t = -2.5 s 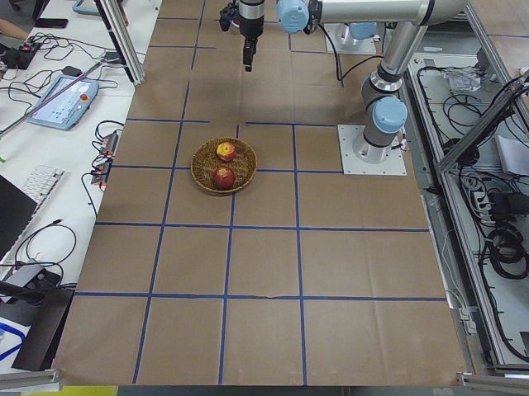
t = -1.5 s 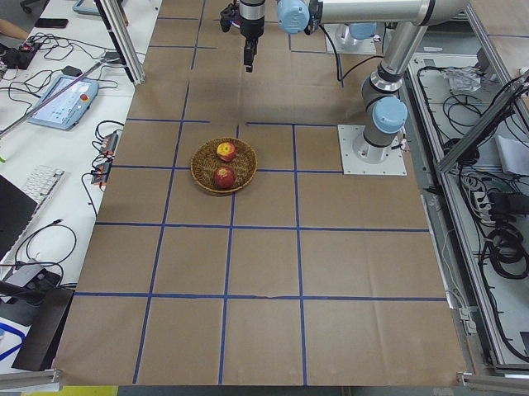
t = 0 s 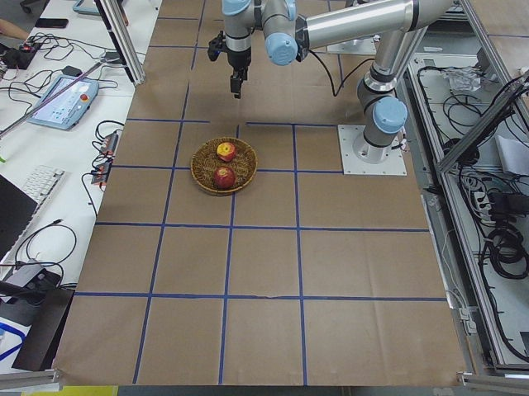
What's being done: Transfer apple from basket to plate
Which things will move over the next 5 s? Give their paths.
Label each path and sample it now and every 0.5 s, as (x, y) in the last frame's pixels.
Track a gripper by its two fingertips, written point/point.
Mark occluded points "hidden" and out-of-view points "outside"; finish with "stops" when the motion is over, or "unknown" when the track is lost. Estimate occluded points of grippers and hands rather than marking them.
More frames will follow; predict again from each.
red-yellow apple: (226, 152) (226, 152) (226, 152) (226, 152) (226, 152) (226, 152) (227, 141) (230, 110) (236, 77) (239, 74) (240, 74)
robot's left gripper: (238, 99)/(244, 82) (229, 134)/(236, 116) (219, 151)/(226, 134) (220, 156)/(227, 139) (222, 159)/(228, 142) (224, 159)/(229, 146) (223, 151)/(226, 142) (229, 110)/(231, 101) (235, 79)/(235, 72) (238, 76)/(239, 69) (240, 80)/(241, 74)

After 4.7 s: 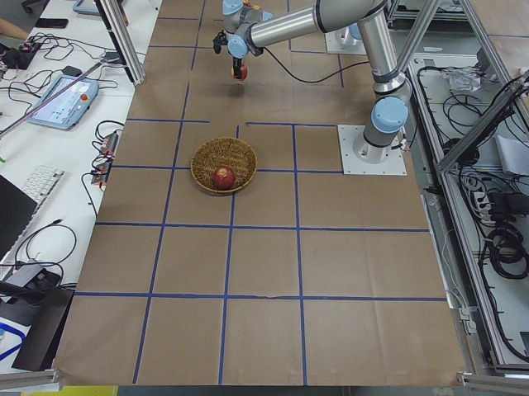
robot's left gripper: (239, 78)/(240, 71) (240, 81)/(241, 74) (241, 82)/(241, 75) (241, 83)/(242, 73) (237, 70)/(239, 57) (240, 61)/(242, 45) (244, 60)/(248, 44) (239, 57)/(243, 41) stops
robot's right gripper: outside outside outside outside outside outside (251, 6)/outside (242, 38)/(243, 27) (238, 66)/(239, 54) (239, 78)/(239, 66) (244, 86)/(243, 74)

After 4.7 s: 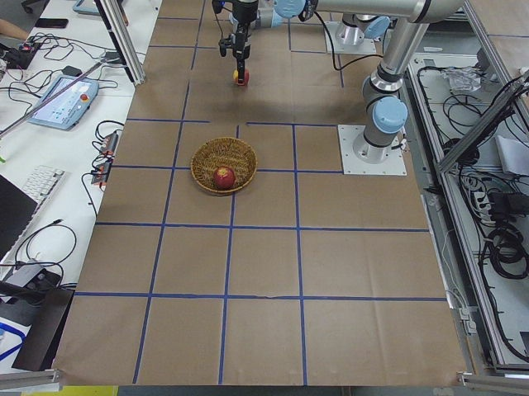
red-yellow apple: (241, 77) (241, 77) (237, 67) (231, 56) (228, 49) hidden hidden hidden hidden hidden hidden
robot's right gripper: (241, 81)/(240, 69) (245, 87)/(244, 75) (242, 83)/(240, 74) (235, 72)/(234, 65) (231, 42)/(230, 35) (240, 14)/(237, 7) (247, 3)/outside (249, 4)/outside (249, 6)/(247, 1) (249, 6)/outside (248, 1)/outside

